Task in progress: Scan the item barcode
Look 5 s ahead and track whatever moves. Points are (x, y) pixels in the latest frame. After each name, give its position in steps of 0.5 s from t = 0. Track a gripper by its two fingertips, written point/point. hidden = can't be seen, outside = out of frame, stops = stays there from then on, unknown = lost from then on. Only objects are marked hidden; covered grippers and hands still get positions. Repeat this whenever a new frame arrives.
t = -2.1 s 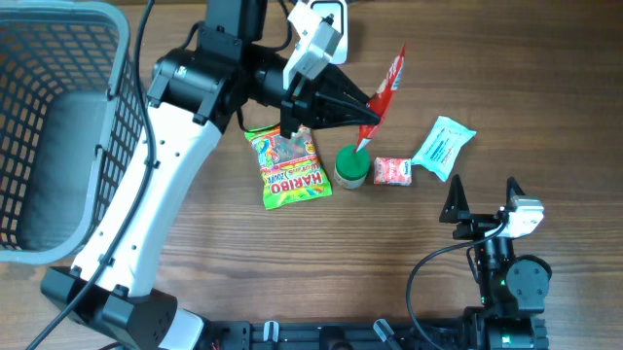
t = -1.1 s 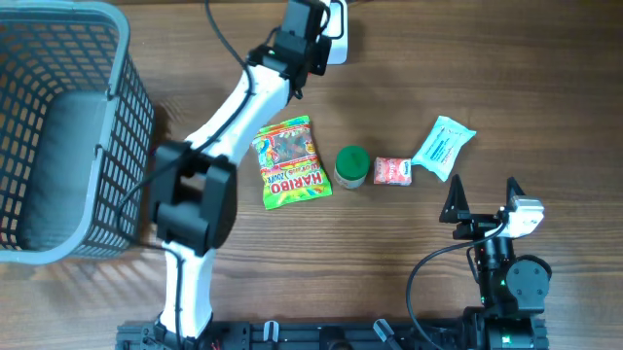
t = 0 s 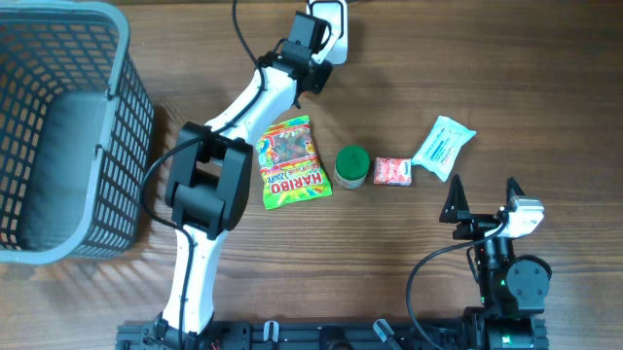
red Nescafe stick sachet: hidden hidden hidden (409, 93) (434, 88) (500, 153) (505, 173) (507, 184) (509, 184) (513, 183) (542, 179)
robot's left gripper: (312, 64)/(312, 64) (311, 49)/(311, 49) (326, 68)/(326, 68) (411, 96)/(411, 96) (435, 96)/(435, 96) (496, 158)/(500, 162) (426, 76)/(462, 98) (352, 3)/(401, 43) (295, 5)/(351, 46) (295, 7)/(351, 47) outside/(328, 7)
robot's right gripper: (456, 177)/(507, 178) (456, 177)/(507, 178) (456, 177)/(507, 178) (456, 177)/(507, 178) (487, 169)/(547, 173) (527, 216)/(588, 234) (504, 218)/(549, 229) (504, 165)/(539, 209) (480, 176)/(521, 203) (501, 174)/(522, 193) (558, 150)/(558, 151)

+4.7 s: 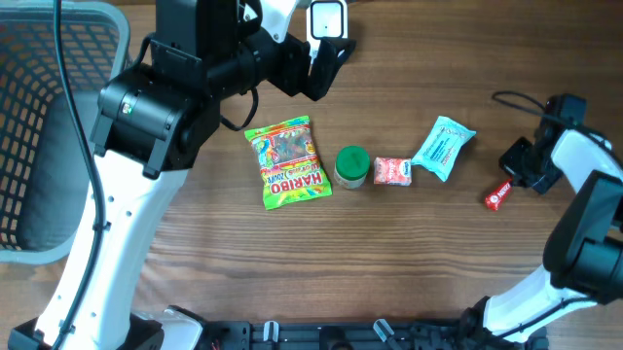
red Nescafe stick sachet: (516, 182) (565, 176) (602, 172) stops
light teal wipes packet: (444, 148) (444, 148) (444, 148) (444, 148) (437, 145) (428, 161) (422, 173) (422, 151) (410, 120) (361, 54) (326, 46)
small jar with green lid: (351, 166) (351, 166) (351, 166) (351, 166) (351, 166) (344, 167) (337, 168) stops
small red and white packet: (392, 171) (392, 171) (392, 171) (392, 171) (390, 172) (379, 181) (367, 191) stops
robot's left gripper: (294, 7)/(350, 47) outside outside outside/(94, 2) outside/(92, 10) outside/(92, 9) outside/(91, 9) (2, 7)/outside (11, 2)/outside (13, 3)/outside outside
robot's right gripper: (514, 177)/(515, 178) (610, 163)/(611, 163) (603, 109)/outside (450, 127)/(483, 155) (440, 139)/(448, 149) (419, 174)/(420, 176) (426, 179)/(426, 181) (424, 154)/(424, 156) (424, 133)/(424, 135) (364, 48)/(365, 49) (333, 35)/(334, 37)

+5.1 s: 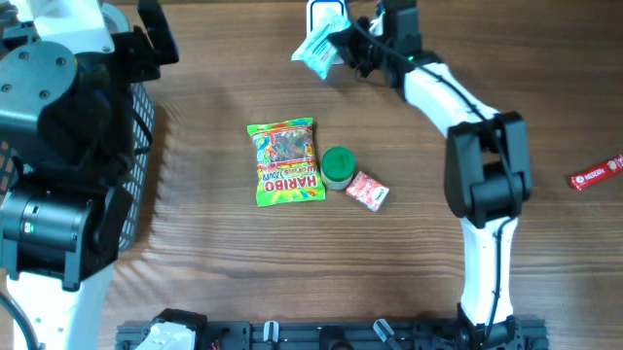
red Nescafe stick sachet: (602, 172) (602, 172) (602, 182) (603, 195) stops
light teal wipes packet: (321, 46) (327, 41) (448, 87) (584, 149) (611, 161) stops
small jar with green lid: (337, 168) (337, 168) (337, 168) (337, 168) (337, 168) (337, 168) (337, 168) (337, 168) (337, 168) (340, 156) (343, 146)
robot's left gripper: outside outside outside outside outside/(13, 348) outside (66, 253)/(149, 245) (128, 198)/(189, 196) (133, 202)/(192, 199) (148, 222)/(202, 217) (159, 244)/(210, 236)
robot's right gripper: (328, 41)/(329, 43) (340, 34)/(340, 35) (538, 65)/(539, 67) (610, 114)/outside (492, 57)/(525, 87) (378, 81)/(425, 95) (336, 119)/(387, 121) (317, 148)/(365, 147) (318, 177)/(357, 176) (327, 166)/(354, 156) (327, 159)/(366, 134)

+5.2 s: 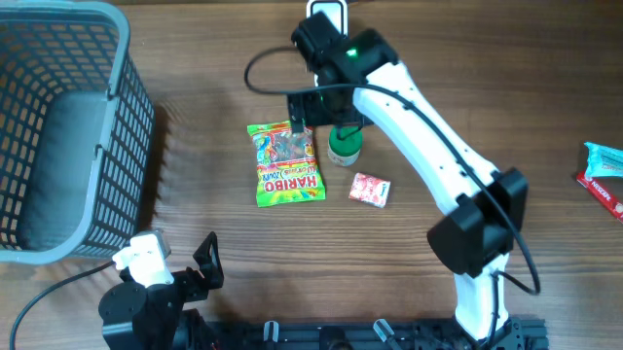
small jar with green lid: (344, 145) (344, 145) (344, 145) (344, 145) (360, 142) (360, 142) (360, 142) (360, 142) (350, 139) (342, 74) hidden
robot's right gripper: (296, 124)/(346, 121) (310, 115)/(337, 157) (328, 126)/(347, 163) (330, 151)/(355, 163) (336, 116)/(386, 108) (344, 119)/(357, 164) (342, 119)/(342, 163) (356, 142)/(356, 166) (329, 130)/(349, 152) (326, 58)/(349, 72) outside/(356, 5)

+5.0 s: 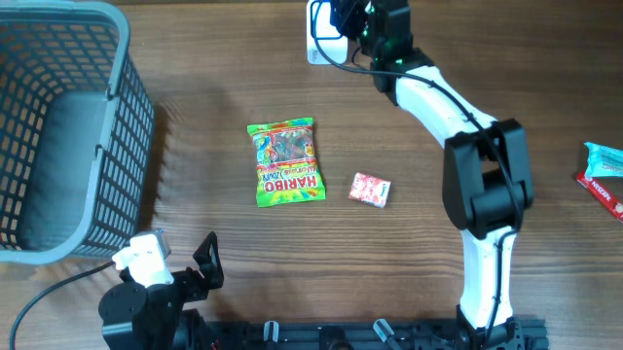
small jar with green lid: hidden hidden (494, 66) (558, 123) (577, 140) (579, 143) stops
small red and white packet: (370, 190) (370, 190) (370, 190) (370, 190) (370, 190) (370, 190) (362, 190) (342, 190) (322, 190) (300, 154) (286, 8)
robot's right gripper: outside/(356, 5) (310, 21)/(336, 25) (454, 37)/(482, 54) (570, 113)/(583, 140) (603, 95)/(618, 142) (382, 110)/(431, 125) (342, 173)/(381, 179) (367, 181)/(376, 182) (337, 159)/(338, 160) (296, 137)/(297, 138) outside

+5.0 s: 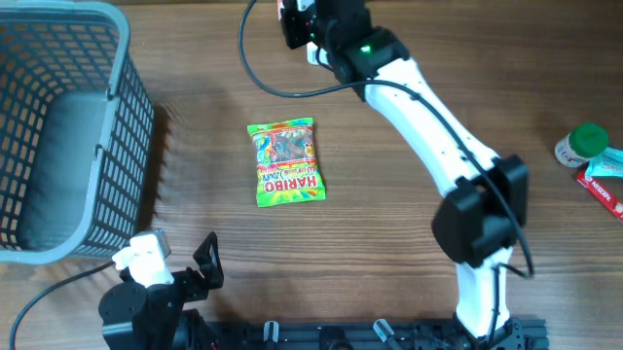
small red and white packet: (286, 8) hidden hidden (543, 62) (552, 89) (557, 105) stops
green Haribo candy bag: (286, 162) (286, 162) (286, 162) (286, 162) (286, 162) (286, 162) (286, 166) (289, 178) (299, 140) (295, 134) (293, 130)
robot's right gripper: outside (306, 1)/(307, 1) (353, 23)/(354, 22) (553, 70)/(554, 71) (482, 4)/(523, 23) (276, 140)/(317, 128) (276, 157)/(306, 153) (308, 173)/(310, 174) (310, 150)/(311, 151) (320, 154)/(320, 155) (287, 117)/(288, 118)

